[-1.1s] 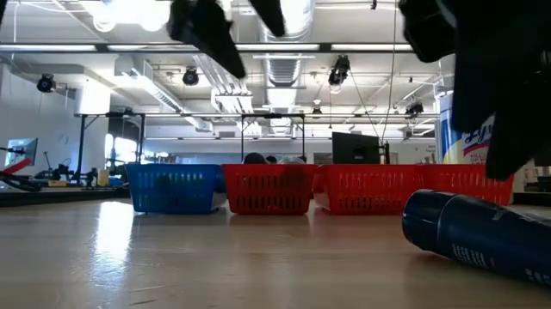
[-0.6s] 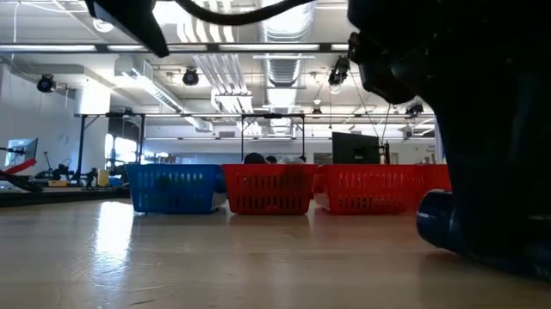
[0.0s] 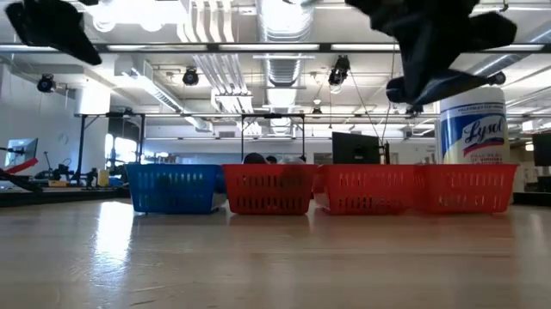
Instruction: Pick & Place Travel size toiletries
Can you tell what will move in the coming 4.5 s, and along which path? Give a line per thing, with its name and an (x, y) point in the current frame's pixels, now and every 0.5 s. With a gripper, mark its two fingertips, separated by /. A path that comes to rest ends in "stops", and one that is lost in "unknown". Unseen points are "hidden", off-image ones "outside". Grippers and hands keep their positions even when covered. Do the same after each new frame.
dark blue toiletry can: (446, 86) (434, 152) (440, 186) (444, 197) stops
robot's left gripper: (96, 60)/(95, 2) (166, 60)/(162, 21) (148, 95)/(142, 56) (141, 110)/(132, 72) (145, 88)/(144, 50) (145, 91)/(144, 53) (145, 91)/(144, 54) (145, 94)/(146, 57) (145, 96)/(146, 60) (145, 98)/(147, 62)
robot's right gripper: (417, 95)/(420, 96) (418, 158)/(423, 158) (419, 156)/(437, 158) (374, 93)/(399, 105) (325, 23)/(345, 57) outside outside outside/(430, 13) (482, 20)/(444, 43) (475, 38)/(443, 56)

